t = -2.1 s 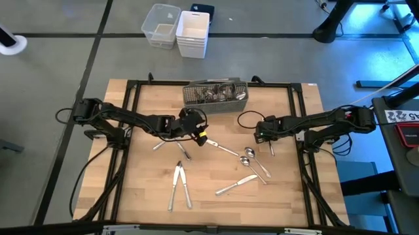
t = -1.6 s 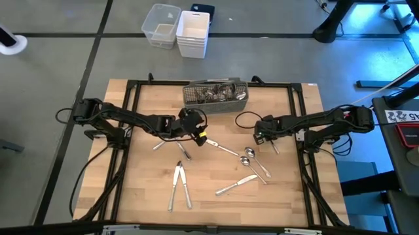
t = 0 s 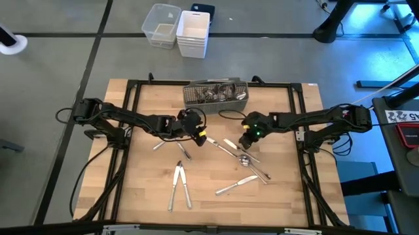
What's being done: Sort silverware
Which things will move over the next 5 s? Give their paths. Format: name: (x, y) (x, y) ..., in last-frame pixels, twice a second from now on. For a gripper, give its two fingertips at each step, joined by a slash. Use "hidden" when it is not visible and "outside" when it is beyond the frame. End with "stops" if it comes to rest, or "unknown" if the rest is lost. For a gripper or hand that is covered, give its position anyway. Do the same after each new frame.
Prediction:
robot's left gripper: (203, 123)/(206, 126) (207, 132)/(209, 137) (219, 139)/(219, 144) (226, 143)/(225, 148) (218, 144)/(217, 148) (212, 147)/(212, 151) (209, 152)/(209, 152) (210, 153)/(210, 153) (210, 154)/(210, 154) stops
robot's right gripper: (239, 142)/(239, 142) (239, 142)/(239, 142) (238, 143)/(238, 143) (238, 143)/(238, 143) (237, 143)/(237, 143) (237, 143)/(237, 143) (237, 144)/(237, 143) (237, 153)/(237, 150) (238, 151)/(237, 145) (237, 151)/(236, 146) (237, 152)/(237, 150)

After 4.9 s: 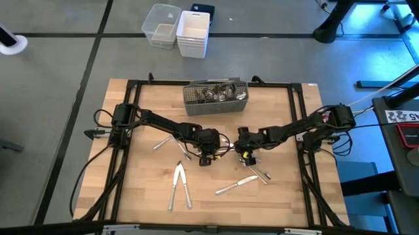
silver table knife: (215, 152) (215, 154) (214, 158) (213, 159) (213, 159) (213, 159) (212, 159) (211, 159) (208, 157) (190, 145) (178, 104)
silver table knife: (241, 150) (241, 151) (240, 157) stops
robot's left gripper: (213, 154)/(213, 154) (213, 152)/(213, 155) (216, 151)/(215, 155) (215, 156)/(214, 160) (217, 157)/(216, 161) (217, 157)/(216, 161) (216, 158)/(215, 162) (215, 157)/(214, 158) (212, 155)/(212, 156) (196, 143)/(196, 144) (179, 96)/(179, 97)
robot's right gripper: (237, 151)/(237, 150) (237, 152)/(237, 151) (238, 160)/(237, 159) (234, 160)/(234, 158) (234, 161)/(234, 159) (234, 161)/(234, 160) (234, 162)/(234, 161) (233, 163)/(233, 162) (231, 160)/(231, 159) (235, 146)/(235, 145) (241, 135)/(241, 133)

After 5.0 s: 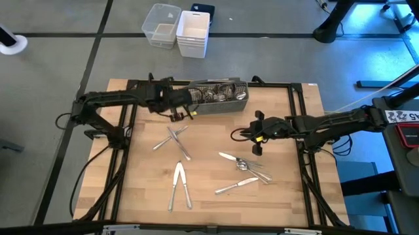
silver table knife: (178, 104) (177, 95) (179, 90) (180, 85) (181, 83) (186, 86) (189, 89) stops
robot's left gripper: (179, 96)/(179, 97) (168, 99)/(168, 100) (172, 91)/(172, 92) (179, 80)/(179, 81) (181, 83)/(180, 84) (182, 85)/(180, 86) (190, 101)/(190, 102) (213, 140)/(213, 141) (208, 148)/(208, 148) (204, 153)/(204, 153) (204, 153)/(204, 153)
robot's right gripper: (241, 135)/(241, 133) (243, 134)/(243, 132) (243, 134)/(243, 132) (245, 135)/(245, 133) (246, 136)/(246, 134) (246, 136)/(246, 134) (247, 150)/(247, 149) (253, 167)/(253, 165) (254, 168)/(254, 166) (253, 171)/(253, 168) (249, 171)/(250, 165)

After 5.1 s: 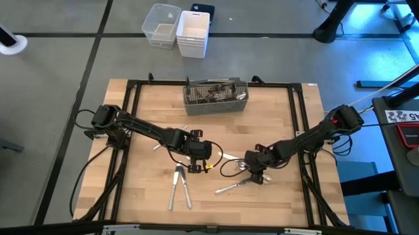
silver spoon: (252, 172) (252, 170) (251, 169) (245, 169) (230, 143) (224, 95) (223, 82) (224, 84) (225, 89) (225, 92) (225, 93)
robot's left gripper: (204, 153)/(204, 153) (204, 153)/(204, 153) (204, 153)/(204, 153) (204, 156)/(204, 156) (200, 161)/(200, 161) (187, 156)/(187, 156) (182, 156)/(183, 156) (183, 156)/(183, 156) (184, 154)/(184, 154) stops
robot's right gripper: (249, 171)/(250, 165) (249, 170)/(250, 166) (248, 169)/(248, 168) (241, 169)/(241, 169) (230, 144)/(230, 143) (222, 97)/(222, 97) (218, 80)/(218, 79) (224, 83)/(224, 82) (225, 88)/(226, 86) (226, 94)/(230, 90) (232, 93)/(237, 85)

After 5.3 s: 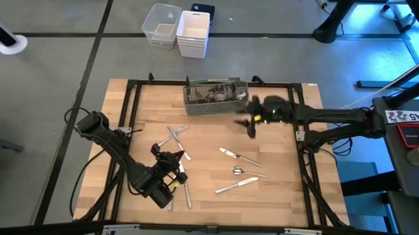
robot's left gripper: (185, 150)/(185, 150) (206, 144)/(206, 145) (220, 145)/(220, 145) (220, 142)/(220, 142) (219, 142)/(220, 142) (221, 145)/(221, 145) (226, 151)/(226, 151) (233, 153)/(233, 158) (233, 155)/(232, 161) stops
robot's right gripper: (233, 121)/(235, 112) (254, 156)/(256, 148) (262, 165)/(265, 157) (260, 167)/(262, 159) (261, 164)/(262, 160) (260, 160)/(260, 160) (257, 161)/(257, 161) (255, 162)/(255, 162) (254, 162)/(254, 162) (252, 164)/(252, 164) (251, 165)/(251, 165)

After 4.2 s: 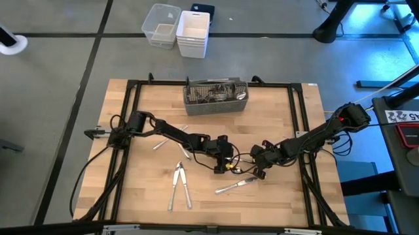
robot's right gripper: (253, 163)/(253, 163) (251, 165)/(251, 165) (251, 165)/(252, 165) (254, 165)/(254, 165) (253, 167)/(253, 167) (252, 167)/(252, 167) (251, 167)/(251, 167) (251, 168)/(251, 167) (250, 168)/(251, 167) stops

